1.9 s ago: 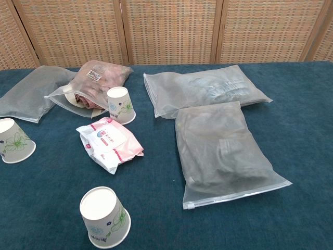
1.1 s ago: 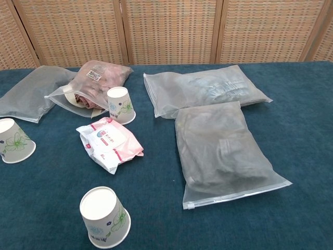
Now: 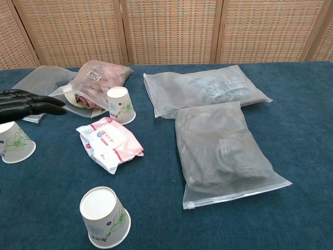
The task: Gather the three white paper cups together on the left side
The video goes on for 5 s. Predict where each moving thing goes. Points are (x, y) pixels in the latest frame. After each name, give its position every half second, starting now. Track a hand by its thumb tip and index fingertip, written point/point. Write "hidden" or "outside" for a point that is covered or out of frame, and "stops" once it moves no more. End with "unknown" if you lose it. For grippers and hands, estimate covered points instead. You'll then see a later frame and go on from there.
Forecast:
white floral paper cup: (105, 217) (105, 217) (105, 217) (105, 217) (101, 215) (90, 189) (56, 125) (60, 130) (50, 137) (39, 142) (39, 142)
robot hand: (0, 191)/(66, 112) (48, 211)/(121, 136) (68, 215)/(124, 167) (75, 223)/(123, 184) (79, 222)/(112, 193) (69, 196)/(97, 169) (37, 129)/(60, 104) (46, 132)/(63, 109) (37, 139)/(54, 118) (26, 144)/(42, 123) (26, 136)/(58, 93)

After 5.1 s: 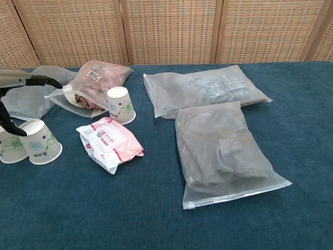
white floral paper cup: (121, 106) (121, 106) (121, 106) (121, 106) (121, 106) (118, 109) (115, 109) (116, 96) (91, 78) (33, 90) (3, 107)
robot hand: (26, 134)/(61, 87) (39, 97)/(68, 47) (75, 97)/(96, 59) (109, 105)/(124, 73) (114, 109)/(127, 80) (118, 115)/(124, 96) (115, 113)/(121, 95) (114, 99)/(122, 81) (85, 83)/(98, 63) (26, 94)/(39, 75) (0, 109)/(6, 91)

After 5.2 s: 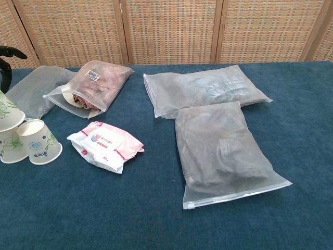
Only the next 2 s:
white floral paper cup: (1, 109) (4, 110) (5, 110) (9, 111) (10, 111)
robot hand: (0, 112)/(3, 93) (0, 114)/(10, 95) (0, 114)/(12, 96) (0, 114)/(23, 91) (0, 89)/(22, 52)

